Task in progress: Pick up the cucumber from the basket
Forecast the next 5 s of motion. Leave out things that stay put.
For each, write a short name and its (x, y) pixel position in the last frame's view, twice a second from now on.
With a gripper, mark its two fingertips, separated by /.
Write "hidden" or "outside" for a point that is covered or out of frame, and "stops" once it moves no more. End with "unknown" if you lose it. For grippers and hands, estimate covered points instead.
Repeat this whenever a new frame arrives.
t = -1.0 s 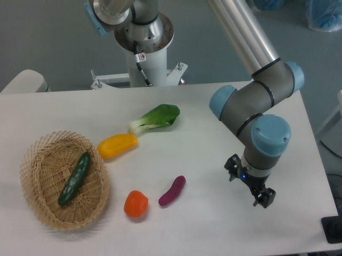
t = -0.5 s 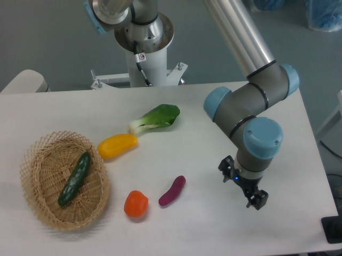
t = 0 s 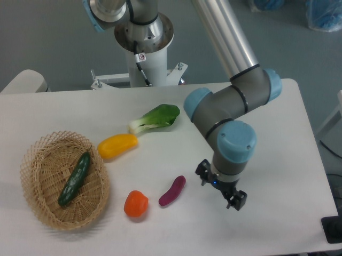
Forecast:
dark green cucumber: (75, 179) (75, 179) (75, 179) (75, 179) (75, 179) (76, 179) (78, 180) (92, 183) (110, 186) (156, 189) (204, 193)
gripper: (231, 205)/(207, 184) (192, 197)/(168, 178) (132, 191)/(108, 173) (99, 190)/(73, 175) (90, 191)/(65, 178) (87, 191)/(63, 178) (80, 187)/(79, 187) (74, 185)/(74, 185) (101, 193)/(100, 192) (155, 196)/(154, 196) (207, 201)/(207, 200)

